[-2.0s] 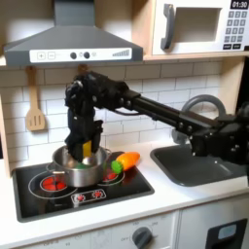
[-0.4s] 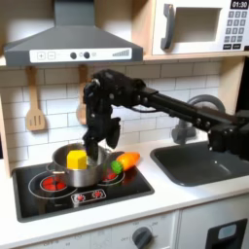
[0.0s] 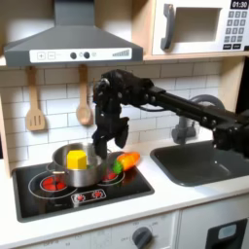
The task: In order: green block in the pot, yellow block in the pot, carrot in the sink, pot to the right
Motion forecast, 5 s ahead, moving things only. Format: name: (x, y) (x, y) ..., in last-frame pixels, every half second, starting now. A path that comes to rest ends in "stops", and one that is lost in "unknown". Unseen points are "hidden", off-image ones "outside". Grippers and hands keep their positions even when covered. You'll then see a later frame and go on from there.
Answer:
gripper: (110, 147) (118, 146) (123, 147) (128, 144) (133, 146) (133, 150) (133, 150) (133, 150) (131, 152) (134, 151) (134, 149)

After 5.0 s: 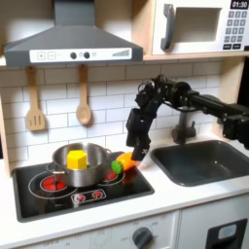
orange toy carrot: (126, 162) (126, 162) (125, 162) (125, 162) (126, 164) (128, 165) (128, 165) (129, 165) (130, 160) (137, 157) (149, 160)
gripper: (134, 149) (131, 149) (130, 155) (130, 156) (126, 158) (125, 160) (126, 165) (127, 168) (127, 162) (134, 159) (143, 160)

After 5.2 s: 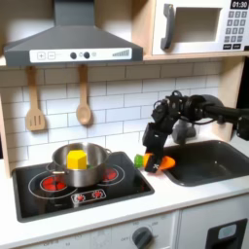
orange toy carrot: (154, 162) (163, 161) (167, 160) (174, 164) (181, 168) (183, 172) (183, 174) (183, 177) (185, 179) (186, 178) (187, 178)
gripper: (150, 162) (159, 160) (162, 160) (168, 160) (176, 167) (178, 172) (178, 174) (177, 178) (183, 179) (177, 166) (164, 153)

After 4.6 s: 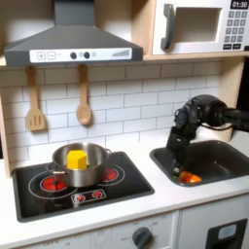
gripper: (175, 165) (161, 150) (145, 148) (135, 147) (126, 144) (117, 143) (114, 143) (112, 145) (106, 145) (106, 145) (107, 150)

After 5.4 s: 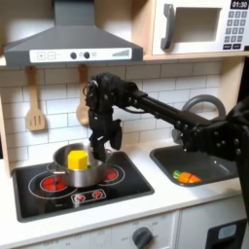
yellow hexagonal block: (77, 160) (77, 160) (77, 160) (85, 164) (98, 170) (99, 169) (106, 164) (107, 162) (105, 161) (110, 157) (113, 157)
silver metal pot: (81, 165) (81, 165) (81, 165) (83, 169) (90, 175) (92, 174) (99, 168) (101, 164) (101, 162) (106, 160) (107, 160)
gripper: (107, 150) (107, 153) (107, 153) (107, 153) (108, 153) (109, 153) (118, 144) (118, 142) (118, 141) (123, 139) (126, 140)

